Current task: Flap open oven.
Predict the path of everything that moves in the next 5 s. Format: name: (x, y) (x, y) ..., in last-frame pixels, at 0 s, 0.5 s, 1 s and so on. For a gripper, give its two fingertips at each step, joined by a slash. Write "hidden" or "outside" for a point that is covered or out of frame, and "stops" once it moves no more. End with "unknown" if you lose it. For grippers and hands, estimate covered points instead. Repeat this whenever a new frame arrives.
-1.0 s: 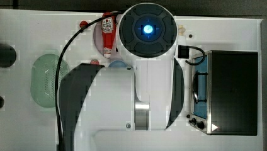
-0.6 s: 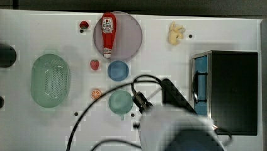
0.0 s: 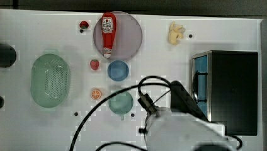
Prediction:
blue oven door with black handle: (200, 87) (200, 87) (200, 87) (200, 87) (200, 87) (200, 87) (200, 87) (200, 87) (194, 87) (186, 87) (179, 86)
gripper: (160, 121)/(150, 107) (158, 115)/(152, 108) (180, 107)/(172, 102) (205, 97)/(198, 95) (210, 93)/(202, 92) (206, 92)/(199, 91) (208, 91)/(201, 90) (207, 89)/(200, 89) (195, 87)/(189, 87) (177, 87)/(171, 87) (166, 88)/(161, 89)

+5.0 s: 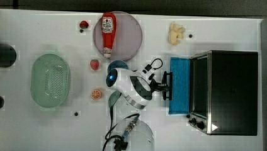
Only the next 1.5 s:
gripper: (167, 88)/(162, 89) (163, 89)/(158, 89) (160, 89)/(155, 88) (147, 81)/(141, 76)

